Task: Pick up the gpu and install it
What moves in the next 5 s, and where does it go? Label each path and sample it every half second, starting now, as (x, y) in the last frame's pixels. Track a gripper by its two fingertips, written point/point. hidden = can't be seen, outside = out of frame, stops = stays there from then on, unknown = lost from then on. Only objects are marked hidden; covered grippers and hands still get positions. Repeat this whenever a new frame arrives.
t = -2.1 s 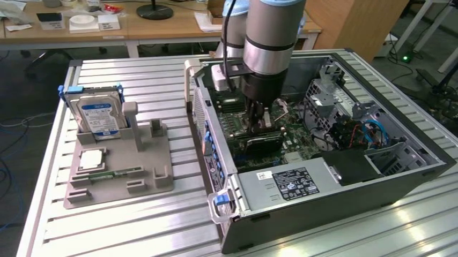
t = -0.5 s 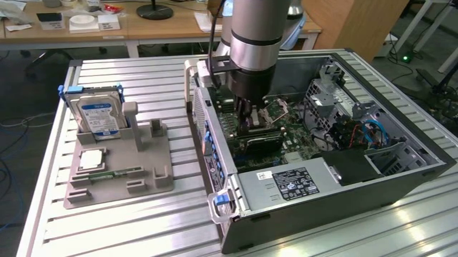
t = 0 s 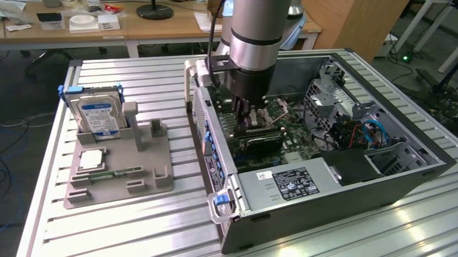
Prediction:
gripper: (240, 135)/(240, 135) (239, 135)/(239, 135) (237, 135)/(238, 135) (235, 135)/(235, 135) (232, 135)/(232, 135) (229, 135)/(229, 135) (227, 135)/(227, 135) stops

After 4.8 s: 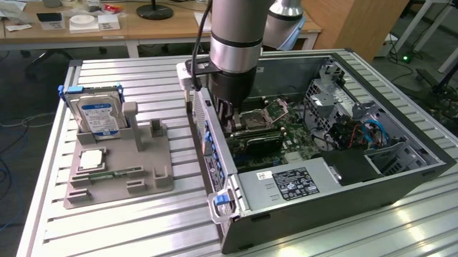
gripper: (224, 137)/(224, 137) (225, 133)/(225, 134) (225, 131)/(225, 131) (224, 131)/(224, 131) (223, 132)/(224, 132) (223, 132)/(223, 133) (223, 133)/(223, 133) (228, 132)/(228, 133) (232, 132)/(232, 132) (237, 131)/(237, 132) (241, 132)/(242, 132)

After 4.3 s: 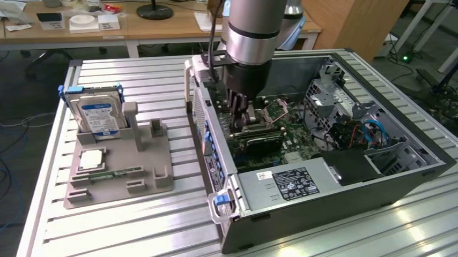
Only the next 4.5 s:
gripper: (235, 132)/(235, 132) (240, 131)/(240, 131) (241, 133)/(241, 133) (241, 136)/(241, 136) stops

